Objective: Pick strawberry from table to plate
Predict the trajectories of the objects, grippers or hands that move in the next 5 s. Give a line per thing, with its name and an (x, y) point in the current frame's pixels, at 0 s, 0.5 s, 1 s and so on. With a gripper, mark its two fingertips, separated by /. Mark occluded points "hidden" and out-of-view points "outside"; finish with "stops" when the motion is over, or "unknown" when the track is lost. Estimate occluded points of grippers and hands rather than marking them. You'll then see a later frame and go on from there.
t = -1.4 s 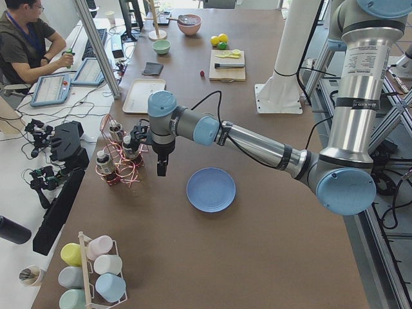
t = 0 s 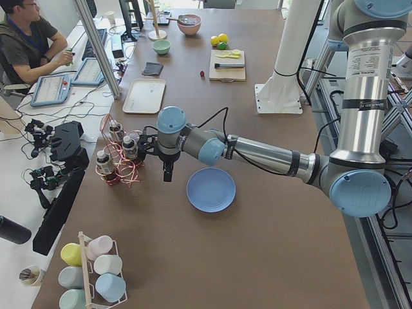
blue plate: (211, 190) (211, 190) (211, 190) (211, 190) (211, 190) (211, 190) (211, 190) (211, 190) (211, 190) (209, 177) (207, 165)
robot's left gripper: (167, 179)/(169, 158) (168, 181)/(170, 161) (172, 185)/(178, 165) (174, 194)/(181, 174) (176, 196)/(183, 177) (178, 200)/(185, 180) (180, 217)/(186, 197) (189, 219)/(193, 200) (199, 218)/(203, 201) (204, 215)/(206, 207) (204, 201)/(204, 200)
robot's right gripper: (207, 5)/outside (207, 5)/outside (207, 5)/outside (208, 6)/(207, 0) (209, 6)/(208, 1) (210, 7)/(210, 2) (210, 8)/(210, 5) (209, 11)/(207, 8) stops

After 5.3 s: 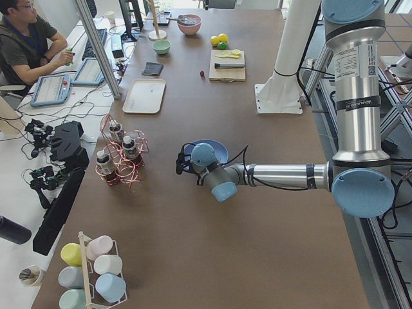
blue plate: (205, 158) (208, 130) (210, 101) (212, 95) stops
robot's left gripper: (201, 177)/(201, 175) (202, 138)/(202, 137) (210, 110)/(210, 109) (215, 106)/(215, 105) (215, 109)/(215, 108) (214, 110)/(214, 109) (214, 114)/(213, 104) (214, 115)/(212, 103) (213, 115)/(211, 103) (206, 115)/(204, 102) (199, 126)/(198, 113)
robot's right gripper: (208, 13)/(206, 9) (202, 18)/(201, 14) (198, 27)/(198, 24) (196, 43)/(197, 39) (200, 56)/(200, 52) (204, 66)/(204, 61) (203, 73)/(204, 67) (202, 76)/(202, 71) (201, 75)/(201, 73) (200, 74)/(200, 72) (209, 86)/(210, 84)

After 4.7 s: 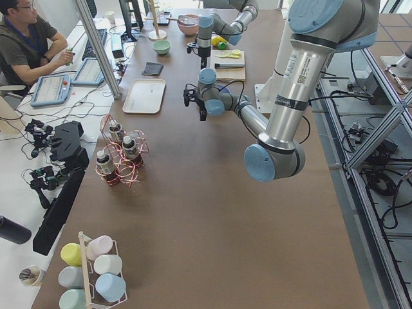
robot's left gripper: (202, 121)/(201, 108) (198, 127)/(198, 114) (200, 129)/(199, 115) (201, 132)/(200, 118) (201, 133)/(201, 119) (201, 133)/(201, 119) (199, 132)/(198, 118) (186, 148)/(188, 133) (171, 178)/(178, 160) (169, 206)/(176, 185) (168, 207)/(175, 185)
robot's right gripper: (204, 78)/(204, 76) (210, 90)/(211, 87) (212, 96)/(212, 93) (213, 97)/(214, 94) (213, 97)/(214, 95) (213, 99)/(214, 95) (205, 85)/(207, 79) (193, 48)/(194, 43) (196, 24)/(194, 19) (202, 10)/(199, 5) (203, 7)/(200, 2)

